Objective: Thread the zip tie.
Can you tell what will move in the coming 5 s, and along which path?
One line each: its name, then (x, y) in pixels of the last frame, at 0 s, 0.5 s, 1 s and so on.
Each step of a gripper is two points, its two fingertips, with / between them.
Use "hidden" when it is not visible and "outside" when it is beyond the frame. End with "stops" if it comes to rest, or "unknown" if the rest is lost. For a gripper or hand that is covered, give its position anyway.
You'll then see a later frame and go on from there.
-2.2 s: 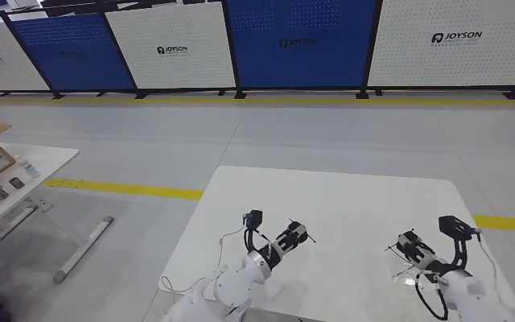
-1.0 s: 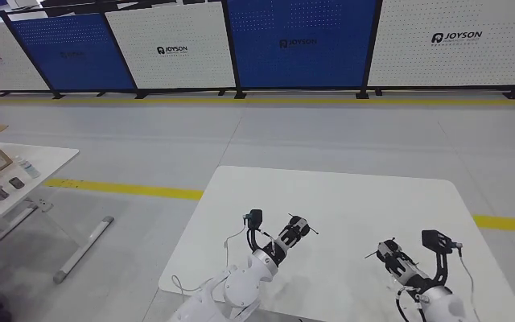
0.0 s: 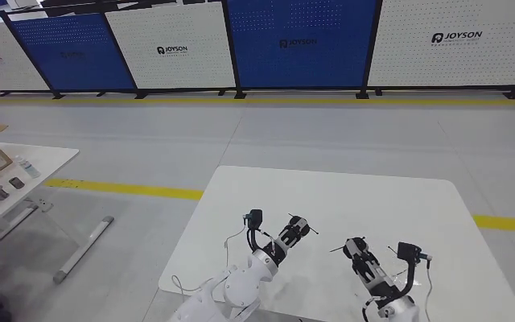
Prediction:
black zip tie: (348, 246) (348, 242) (348, 238) (348, 236) (343, 235) (335, 233) (335, 231) stops
robot's right gripper: (347, 239)/(347, 239) (338, 236)/(338, 236) (348, 230)/(348, 230) (348, 230)/(348, 230) (346, 230)/(346, 230) (336, 228)/(336, 228) (335, 225)/(335, 225) (335, 225)/(335, 225) (333, 224)/(333, 224) stops

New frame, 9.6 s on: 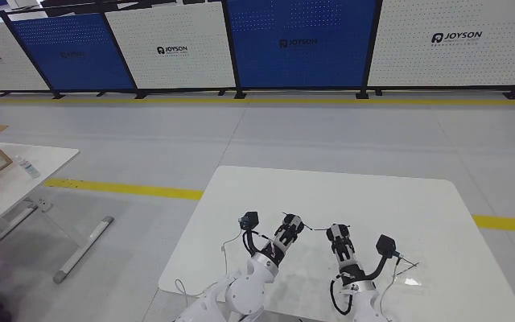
black zip tie: (332, 229) (329, 228) (330, 228) (331, 228) (332, 228) (330, 227) (329, 225) (327, 226) (325, 226) stops

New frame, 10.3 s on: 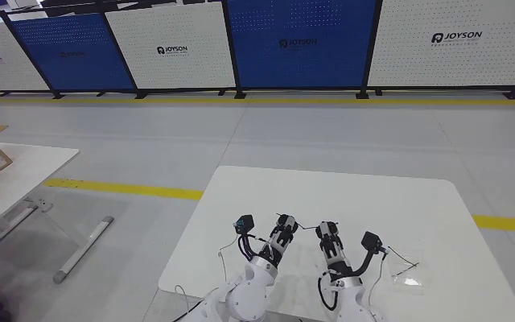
black zip tie: (291, 220) (293, 220) (295, 221) (296, 221) (297, 221) (297, 223) (296, 225) (297, 227) stops
robot's left gripper: (293, 215)/(293, 215) (297, 216)/(297, 216) (300, 216)/(300, 216) (300, 216)/(300, 215) (300, 216)/(300, 216) (302, 218)/(302, 217) (297, 222)/(307, 215) (305, 224)/(310, 222) stops

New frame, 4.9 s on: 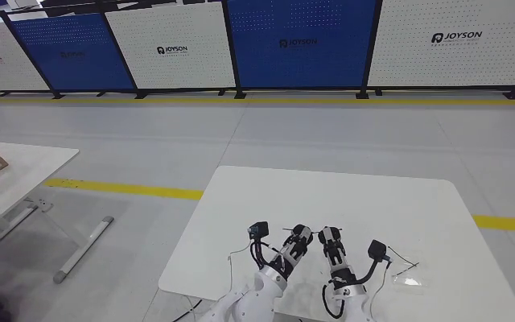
black zip tie: (298, 230) (307, 225) (303, 226) (305, 228) (304, 228) (303, 228) (303, 227) (303, 227) (308, 224) (306, 225) (305, 228)
robot's left gripper: (309, 226)/(310, 225) (297, 230)/(318, 223) (309, 224)/(310, 224) (314, 227)/(314, 227) (312, 225)/(312, 225) (310, 225)/(311, 225) (310, 225)/(311, 225) (310, 224)/(311, 224) (305, 226)/(316, 222) (305, 223)/(312, 221) (310, 224)/(311, 224)
robot's right gripper: (325, 226)/(325, 226) (328, 226)/(328, 226) (329, 225)/(329, 226) (324, 226)/(324, 227) (325, 227)/(325, 227) (323, 224)/(329, 233) (326, 226)/(335, 238) (330, 227)/(330, 227) stops

